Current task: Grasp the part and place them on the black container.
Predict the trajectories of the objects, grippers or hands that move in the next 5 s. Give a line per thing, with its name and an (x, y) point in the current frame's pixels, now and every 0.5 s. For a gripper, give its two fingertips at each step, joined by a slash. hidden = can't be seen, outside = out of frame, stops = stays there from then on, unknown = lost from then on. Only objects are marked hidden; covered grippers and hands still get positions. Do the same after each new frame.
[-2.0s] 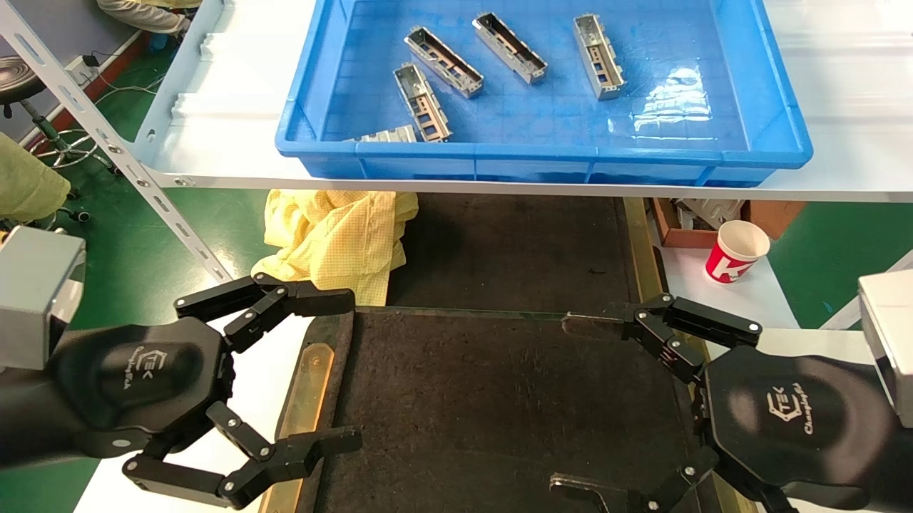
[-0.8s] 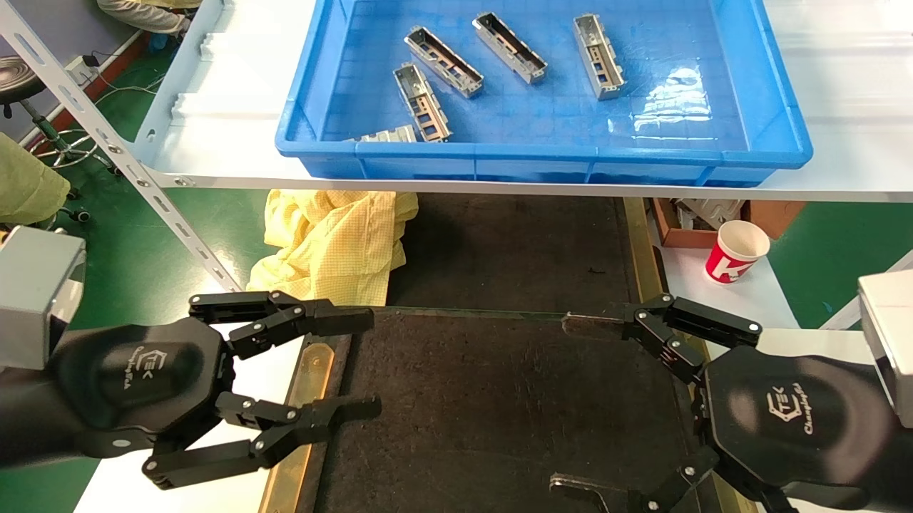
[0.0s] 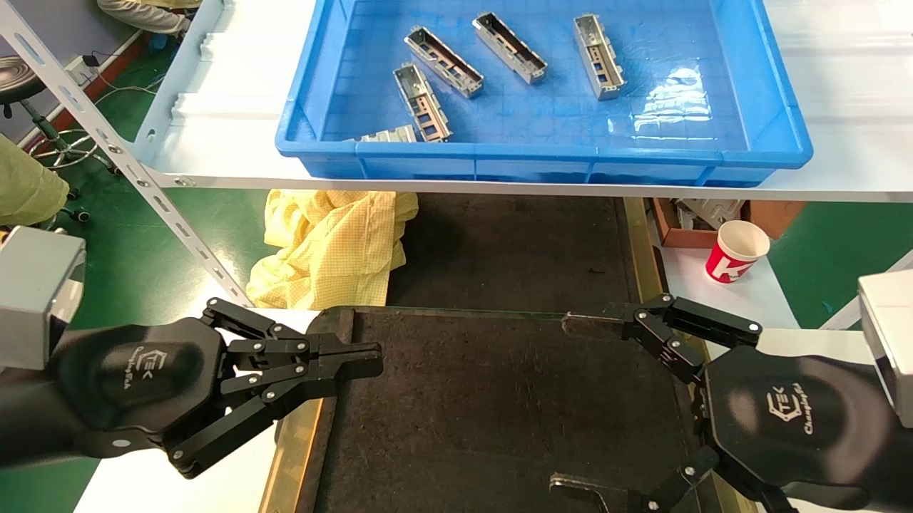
silver metal part: (599, 56) (599, 56) (599, 56) (599, 56) (599, 56) (599, 56) (599, 56) (592, 57) (619, 11) (589, 94) (559, 177)
robot's left gripper: (343, 357)/(343, 344) (344, 353)/(344, 348) (344, 354)/(344, 347) (342, 367)/(342, 335) (333, 392)/(333, 315) (321, 411)/(323, 303) stops
robot's right gripper: (579, 460)/(582, 332) (574, 257)/(599, 167) (601, 6)/outside (595, 7)/outside (592, 32)/(646, 9) (580, 45)/(631, 24) (576, 53)/(615, 38) (585, 49)/(604, 41) (595, 8)/(607, 2) (570, 57)/(578, 46) (573, 168)/(578, 154)

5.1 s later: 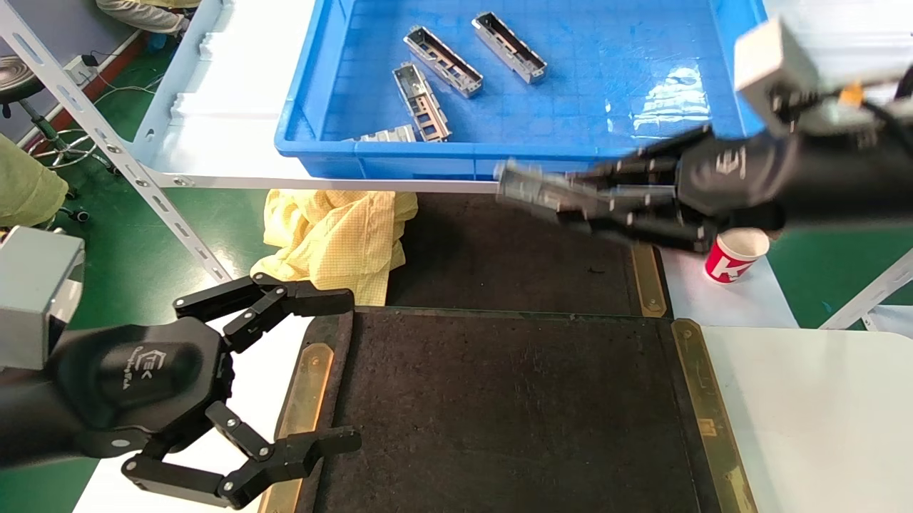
silver metal part: (553, 194) (501, 275) (438, 316) (402, 358) (405, 370) (397, 368) (401, 352) (397, 363) (393, 373) (390, 382) (390, 380)
robot's right gripper: (568, 195)/(572, 180) (511, 278)/(513, 262) (445, 324)/(447, 309) (407, 362)/(409, 347) (400, 376)/(402, 362) (394, 372)/(397, 358) (392, 362)/(396, 349) (383, 374)/(387, 360) (382, 388)/(385, 374) (383, 390)/(387, 374) (374, 385)/(380, 356)

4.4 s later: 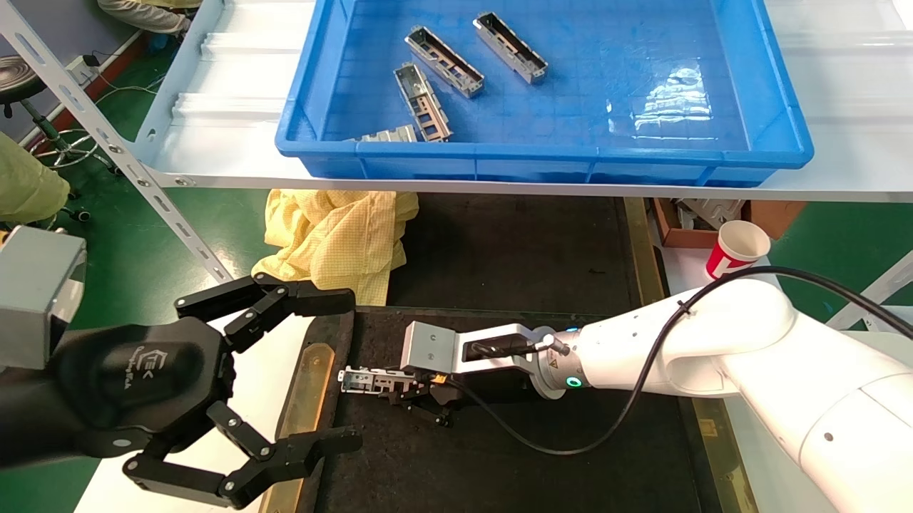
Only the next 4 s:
robot's right gripper: (383, 391)/(386, 376) (377, 386)/(382, 361) (367, 386)/(377, 337) (367, 395)/(384, 329) (387, 386)/(409, 315) (441, 380)/(463, 301) (520, 410)/(534, 309) (585, 472)/(587, 340) (584, 470)/(586, 339)

